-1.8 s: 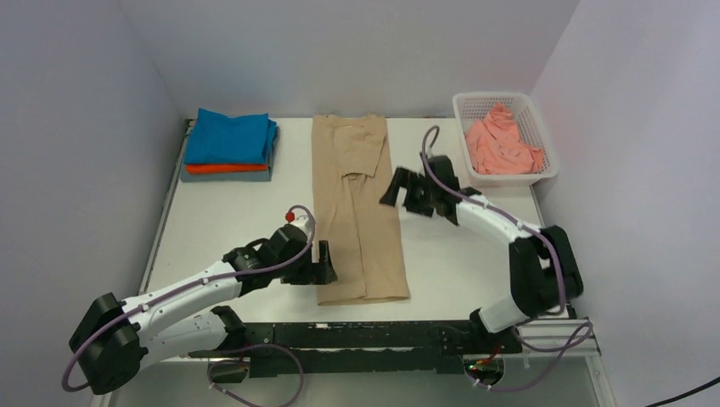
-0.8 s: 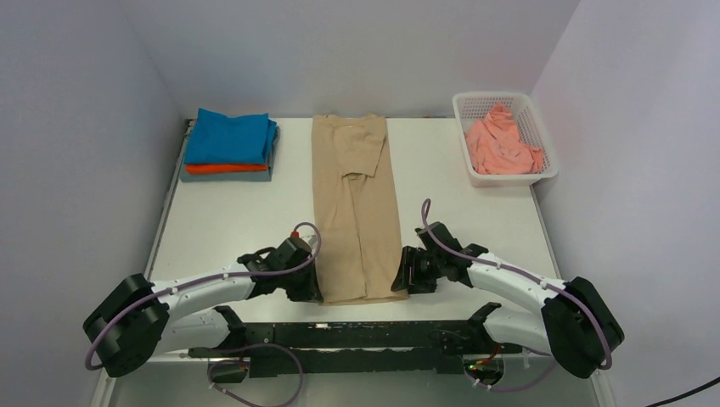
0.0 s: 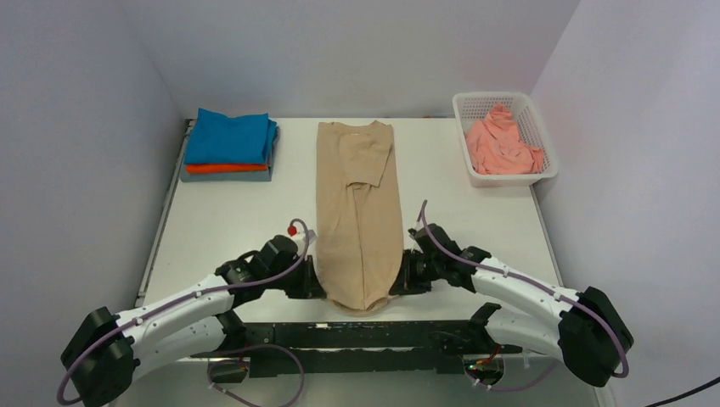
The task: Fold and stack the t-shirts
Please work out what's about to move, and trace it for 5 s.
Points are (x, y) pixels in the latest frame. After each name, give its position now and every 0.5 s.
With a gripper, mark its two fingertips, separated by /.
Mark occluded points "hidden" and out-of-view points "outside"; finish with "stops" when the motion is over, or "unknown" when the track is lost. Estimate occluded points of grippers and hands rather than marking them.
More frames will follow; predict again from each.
tan t-shirt: (359, 217) (359, 197) (359, 186) (359, 184) (359, 183) (359, 183) (359, 183) (358, 191) (357, 218) (358, 211) (358, 202)
robot's left gripper: (325, 294)/(325, 294) (326, 233)/(326, 233) (323, 203)/(323, 203) (322, 196)/(323, 196) (304, 198)/(328, 190) (302, 242)/(323, 234) (318, 241)/(325, 238) (323, 238)/(323, 238) (312, 276)/(312, 276) (307, 233)/(307, 233) (311, 177)/(311, 177)
robot's right gripper: (391, 291)/(392, 291) (389, 234)/(390, 235) (390, 203)/(391, 204) (387, 193)/(390, 195) (382, 181)/(405, 192) (388, 226)/(411, 236) (393, 233)/(405, 239) (395, 235)/(396, 235) (396, 275)/(396, 276) (399, 231)/(400, 231) (402, 183)/(402, 184)

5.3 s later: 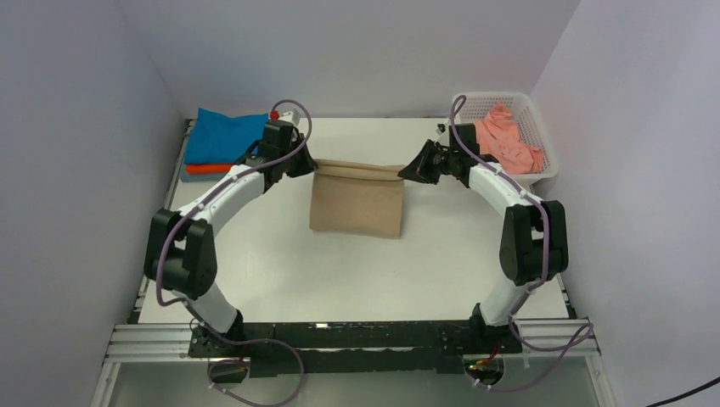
tan t-shirt: (358, 198) (360, 197) (361, 197) (362, 197) (365, 195) (366, 195) (366, 195) (371, 195) (352, 193) (316, 177) (283, 152)
robot's left gripper: (315, 166)/(315, 166) (313, 163)/(321, 161) (315, 162)/(339, 157) (341, 164)/(361, 160) (336, 168)/(357, 162) (309, 156)/(335, 151) (312, 188)/(337, 183) (339, 191)/(350, 190) (331, 185)/(332, 185) (281, 152)/(281, 153) (262, 131)/(263, 132)
robot's right gripper: (401, 175)/(401, 175) (401, 171)/(403, 173) (396, 160)/(416, 172) (381, 159)/(395, 174) (383, 154)/(395, 170) (410, 148)/(433, 161) (435, 168)/(462, 181) (439, 171)/(466, 184) (442, 173)/(470, 186) (445, 176)/(473, 189) (446, 177)/(474, 191)

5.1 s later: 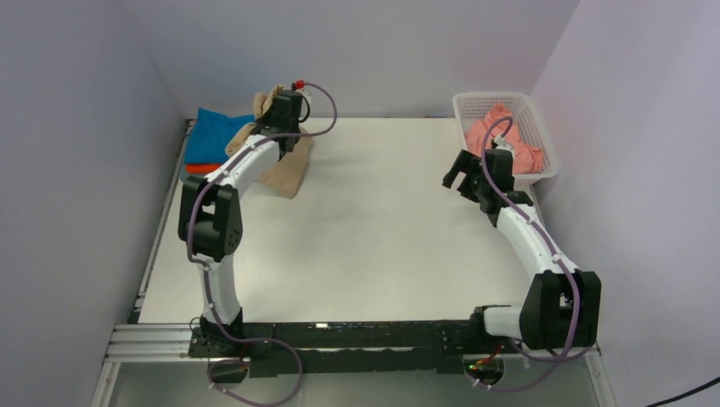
tan t-shirt: (273, 145) (257, 120) (247, 115) (235, 123) (229, 132) (226, 134) stops
robot's left gripper: (259, 123)/(260, 123) (248, 96)/(249, 97) (235, 92)/(236, 92) (217, 103)/(218, 103) (201, 112)/(201, 112) (189, 118)/(207, 121) (175, 111)/(207, 111) (203, 96)/(236, 94) (240, 125)/(266, 122) (246, 140)/(270, 140) (230, 122)/(258, 119)

